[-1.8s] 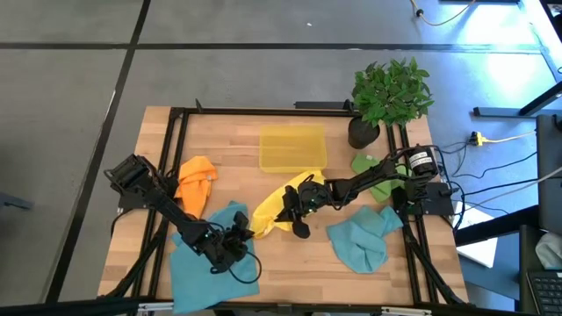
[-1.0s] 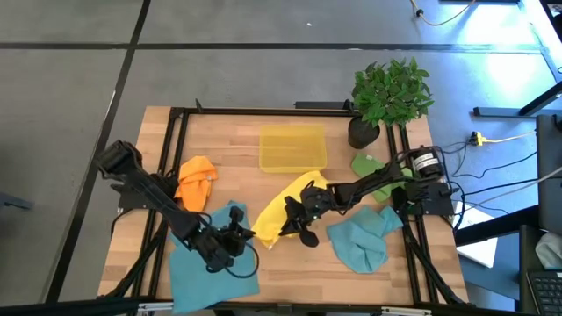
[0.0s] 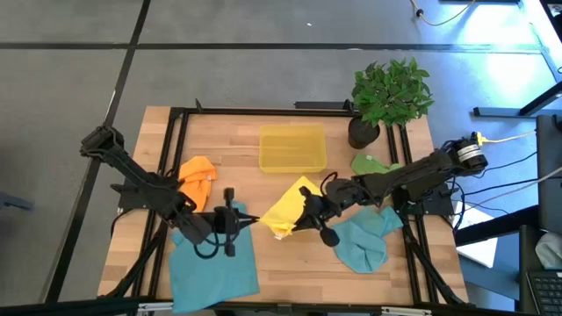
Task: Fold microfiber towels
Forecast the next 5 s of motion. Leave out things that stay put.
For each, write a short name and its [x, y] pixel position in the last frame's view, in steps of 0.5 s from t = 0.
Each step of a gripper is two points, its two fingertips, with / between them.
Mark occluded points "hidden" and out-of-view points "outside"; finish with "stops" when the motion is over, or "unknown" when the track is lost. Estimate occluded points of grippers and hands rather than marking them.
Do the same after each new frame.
yellow microfiber towel: [292, 210] [293, 221] [296, 223] [298, 224] stops
robot's left gripper: [259, 220]/[259, 220] [256, 244]/[256, 244] [264, 241]/[264, 241] [270, 240]/[270, 241] [275, 241]/[274, 250] [273, 242]/[272, 255] [266, 242]/[265, 255] [272, 244]/[273, 254] [273, 246]/[273, 256] [275, 251]/[275, 261] [276, 246]/[276, 256]
robot's right gripper: [293, 231]/[293, 231] [296, 258]/[296, 258] [303, 262]/[303, 261] [301, 242]/[301, 241] [297, 227]/[297, 227] stops

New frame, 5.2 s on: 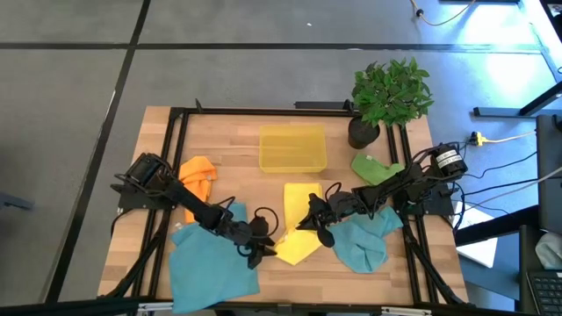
robot's left gripper: [276, 246]/[277, 253] [277, 248]/[277, 248] [278, 246]/[278, 246] [278, 246]/[278, 246] [283, 250]/[283, 250] [287, 252]/[287, 252] [286, 246]/[286, 246] [284, 241]/[284, 241] [282, 264]/[282, 264] [285, 245]/[285, 245] [282, 259]/[282, 259]
robot's right gripper: [296, 229]/[296, 229] [296, 229]/[296, 228] [297, 231]/[297, 231] [298, 233]/[298, 232] [300, 233]/[300, 233] [305, 243]/[305, 243] [306, 243]/[306, 243] [318, 244]/[317, 243] [317, 268]/[317, 268] [316, 263]/[315, 262] [308, 246]/[308, 246]

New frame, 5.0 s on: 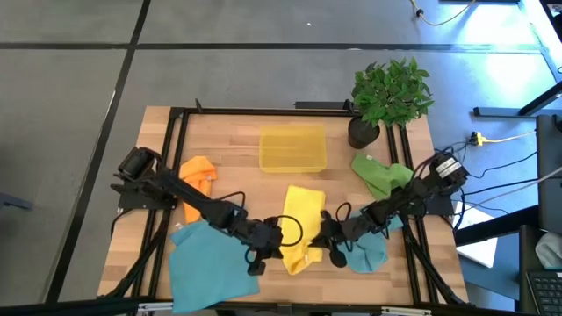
robot's left gripper: [282, 259]/[282, 259] [277, 249]/[276, 259] [272, 244]/[272, 256] [283, 251]/[282, 263] [288, 245]/[288, 257] [287, 256]/[285, 267] [286, 249]/[284, 259] [283, 244]/[282, 254] [283, 248]/[282, 250] [270, 246]/[270, 246] [273, 269]/[273, 269]
robot's right gripper: [308, 246]/[308, 246] [304, 236]/[304, 236] [304, 235]/[304, 234] [304, 235]/[304, 235] [304, 235]/[304, 235] [304, 235]/[304, 235] [304, 236]/[304, 236] [304, 236]/[304, 236] [304, 236]/[304, 236] [304, 240]/[304, 240] [306, 262]/[306, 261]

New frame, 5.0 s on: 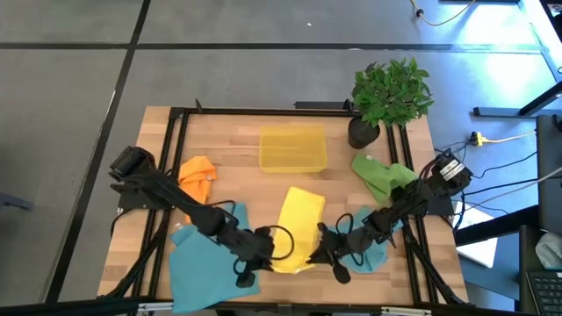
yellow microfiber towel: [298, 231] [299, 225] [302, 216] [303, 209] [301, 206] stops
robot's left gripper: [273, 269]/[273, 269] [283, 235]/[283, 235] [285, 205]/[285, 205] [287, 192]/[287, 192] [289, 184]/[289, 188] [293, 181]/[294, 186] [303, 213]/[303, 219] [299, 216]/[300, 221] [300, 216]/[300, 222] [294, 207]/[294, 213] [285, 207]/[284, 213]
robot's right gripper: [306, 262]/[306, 261] [312, 235]/[312, 234] [314, 209]/[314, 209] [315, 201]/[315, 200] [315, 200]/[318, 196] [319, 194]/[322, 189] [310, 205]/[311, 202] [309, 192]/[309, 192] [311, 190]/[311, 189] [327, 182]/[328, 181] [328, 183]/[328, 182]

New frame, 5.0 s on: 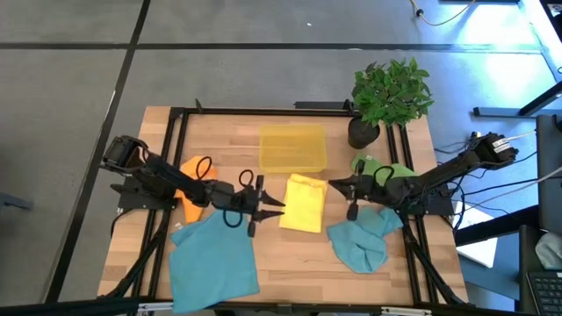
robot's left gripper: [285, 207]/[284, 213] [284, 209]/[283, 216] [284, 205]/[284, 212] [287, 192]/[287, 198] [287, 196]/[287, 202] [289, 201]/[288, 208] [289, 207]/[287, 214] [290, 209]/[289, 215] [292, 224]/[290, 231] stops
robot's right gripper: [328, 183]/[328, 182] [327, 186]/[328, 185] [324, 188]/[324, 186] [325, 185]/[325, 184] [325, 183]/[325, 182] [320, 194]/[320, 193] [317, 209]/[317, 208] [316, 207]/[316, 206] [322, 235]/[318, 225] [317, 238]/[314, 227] [308, 239]/[305, 228]

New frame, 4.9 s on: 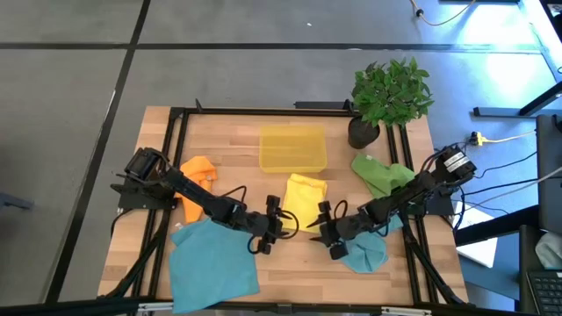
robot's left gripper: [291, 220]/[288, 233] [291, 219]/[289, 233] [293, 221]/[291, 234] [295, 222]/[293, 235] [300, 206]/[300, 219] [301, 206]/[301, 219] [302, 208]/[302, 222] [304, 209]/[303, 223] [295, 218]/[292, 231] [297, 224]/[292, 238] [287, 217]/[283, 229]
robot's right gripper: [309, 239]/[307, 228] [307, 239]/[304, 228] [307, 239]/[304, 228] [305, 237]/[302, 225] [306, 208]/[306, 196] [304, 198]/[305, 185] [304, 197]/[305, 185] [304, 199]/[305, 186] [310, 219]/[309, 208] [311, 228]/[311, 219] [313, 229]/[312, 220]

